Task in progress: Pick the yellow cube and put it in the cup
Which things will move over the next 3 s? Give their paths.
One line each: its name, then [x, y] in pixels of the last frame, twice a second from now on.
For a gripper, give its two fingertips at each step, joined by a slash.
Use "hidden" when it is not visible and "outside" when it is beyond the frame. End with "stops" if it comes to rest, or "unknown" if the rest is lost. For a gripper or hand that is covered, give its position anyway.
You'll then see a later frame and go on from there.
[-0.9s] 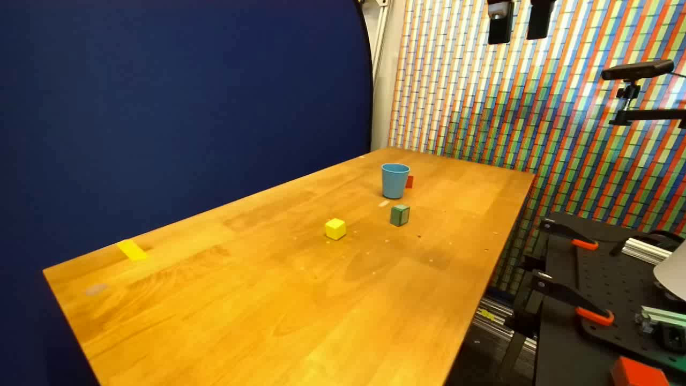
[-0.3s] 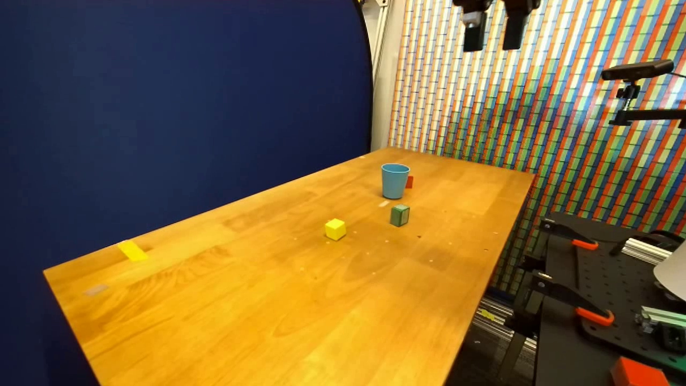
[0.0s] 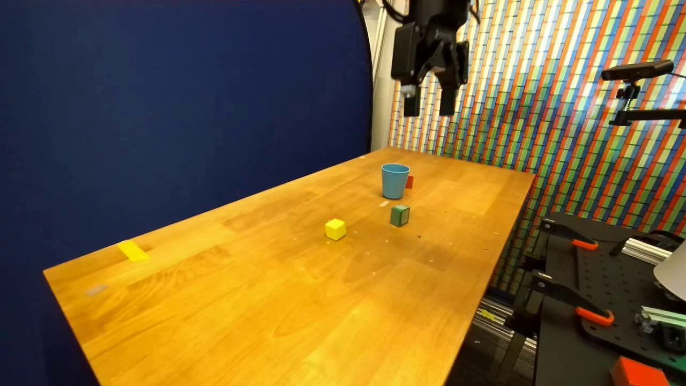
yellow cube: [336, 228] [336, 228] [336, 228] [336, 228] [338, 216] [358, 172] [379, 150]
robot gripper: [412, 116]/[446, 115] [359, 201]/[397, 192] [318, 238]/[357, 224] [321, 237]/[350, 228] [327, 222]/[348, 217] [348, 176]/[367, 176] [370, 152]/[386, 155]

